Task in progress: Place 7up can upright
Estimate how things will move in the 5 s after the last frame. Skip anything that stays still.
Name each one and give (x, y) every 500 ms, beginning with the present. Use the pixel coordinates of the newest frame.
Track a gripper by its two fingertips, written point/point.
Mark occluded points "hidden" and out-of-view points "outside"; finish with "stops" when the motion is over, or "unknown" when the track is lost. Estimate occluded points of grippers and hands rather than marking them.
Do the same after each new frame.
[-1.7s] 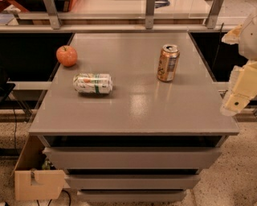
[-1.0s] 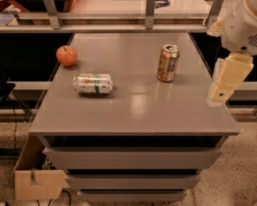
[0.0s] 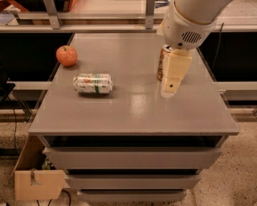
white and green 7up can: (93, 84) (93, 84) (93, 84) (93, 84) (93, 84) (93, 84) (93, 84) (93, 84) (93, 80) (94, 75) (95, 70)
robot gripper: (167, 95)/(158, 31) (148, 94)/(144, 31) (126, 96)/(126, 34) (107, 96)/(109, 38) (96, 94)/(98, 41) (89, 96)/(93, 46) (84, 101)/(89, 53) (81, 105)/(86, 59) (80, 100)/(85, 62) (79, 91)/(84, 63) (78, 82)/(84, 64)

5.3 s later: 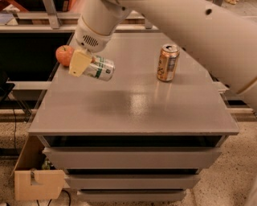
white and green 7up can: (94, 66) (90, 67) (89, 67) (84, 76) (79, 84) (77, 71) (80, 60) (80, 61) (79, 63) (78, 67) (77, 71)
robot gripper: (73, 75)/(82, 58) (66, 70)/(75, 53) (65, 70)/(75, 54) (60, 77)/(71, 60) (55, 83)/(67, 67) (56, 69)/(69, 54) (60, 58)/(75, 43) (61, 58)/(75, 44) (59, 59)/(75, 45) (59, 62)/(74, 49) (59, 66)/(75, 54)

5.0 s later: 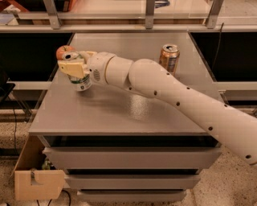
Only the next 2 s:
white and green 7up can: (77, 71) (77, 73) (81, 74) (84, 75) (83, 76)
robot gripper: (59, 66)/(75, 54) (60, 68)/(76, 56) (64, 68)/(80, 57) (66, 71)/(89, 56) (62, 81)/(106, 56)

